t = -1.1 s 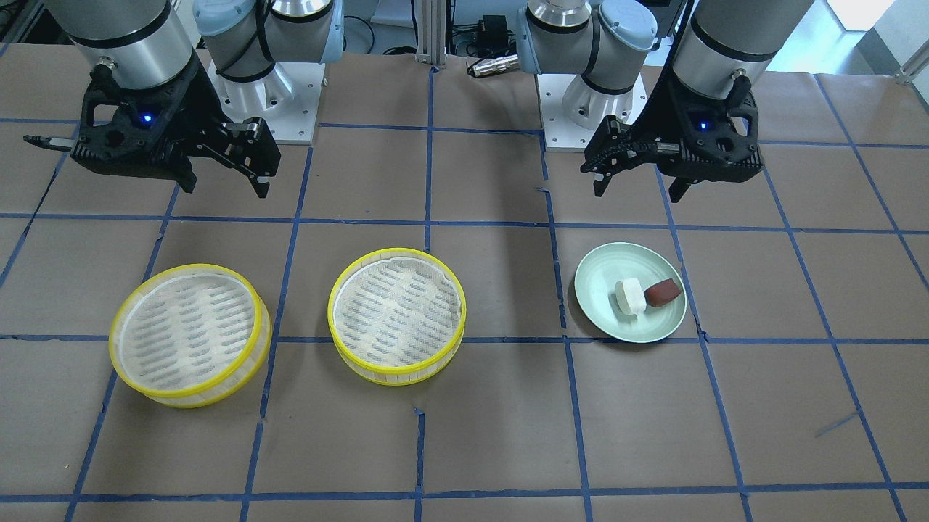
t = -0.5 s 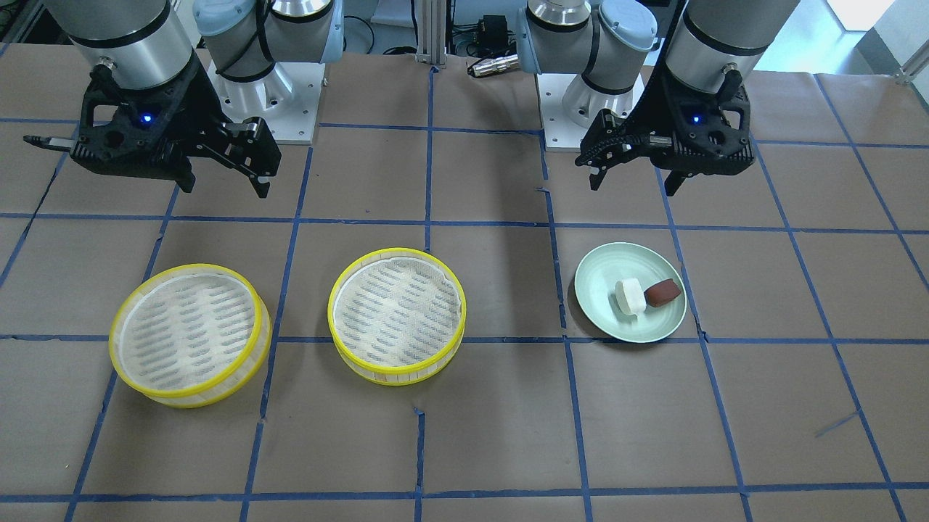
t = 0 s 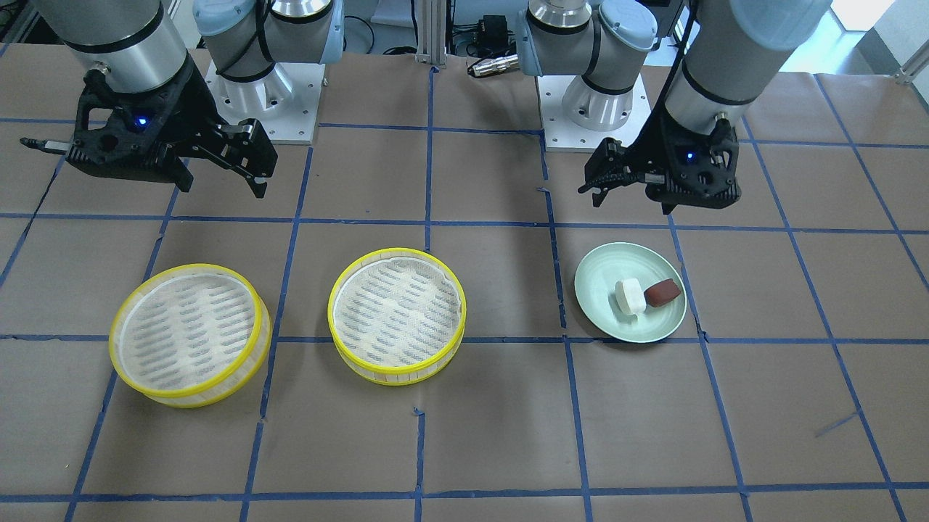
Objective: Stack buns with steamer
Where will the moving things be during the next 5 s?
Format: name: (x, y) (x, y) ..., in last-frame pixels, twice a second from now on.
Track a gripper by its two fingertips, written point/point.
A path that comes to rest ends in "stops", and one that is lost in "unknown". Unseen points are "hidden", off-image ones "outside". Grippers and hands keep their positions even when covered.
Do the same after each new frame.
yellow-rimmed steamer tray: (190, 335) (190, 335) (190, 335) (190, 335) (190, 335) (189, 337) (189, 339) (226, 330) (280, 317) (330, 306) (371, 299)
white bun: (629, 297) hidden hidden hidden hidden hidden (433, 294) (434, 294) (437, 292) (438, 291) hidden
robot's left gripper: (660, 210)/(598, 204) (649, 260)/(597, 254) (640, 291)/(594, 287) (633, 301)/(616, 299) (629, 305)/(628, 305) (548, 295)/(547, 295) (452, 285)/(450, 286) (427, 284)/(401, 290) (498, 298)/(441, 300) (619, 300)/(563, 295) (673, 288)/(621, 285)
robot's right gripper: (260, 191)/(192, 186) (258, 190)/(191, 185) (244, 193)/(177, 187) (161, 221)/(97, 215) (130, 300)/(76, 299) (138, 332)/(94, 333) (123, 335)/(118, 335) (107, 326)/(102, 326) (137, 305)/(131, 305) (275, 302)/(270, 302) (315, 296)/(310, 296)

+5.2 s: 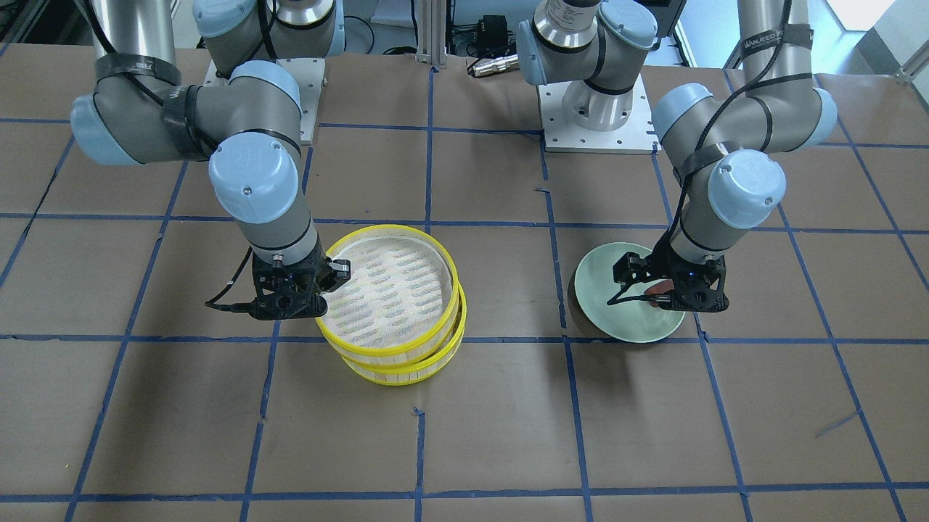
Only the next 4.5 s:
brown bun: (662, 293) (662, 293) (643, 289) (614, 283) (575, 280) (484, 288) (393, 296) (341, 300) stops
robot's left gripper: (675, 289)/(624, 286) (678, 287)/(633, 285) (659, 286)/(653, 286) (629, 277)/(626, 277) (547, 262)/(545, 262) (443, 268)/(436, 269) (468, 278)/(415, 276) (607, 270)/(543, 257) (693, 193)/(622, 185) (700, 188)/(630, 181)
robot's right gripper: (318, 295)/(312, 295) (322, 294)/(317, 294) (325, 296)/(320, 296) (332, 296)/(315, 296) (316, 275)/(254, 273) (272, 190)/(200, 186) (269, 173)/(197, 168) stops

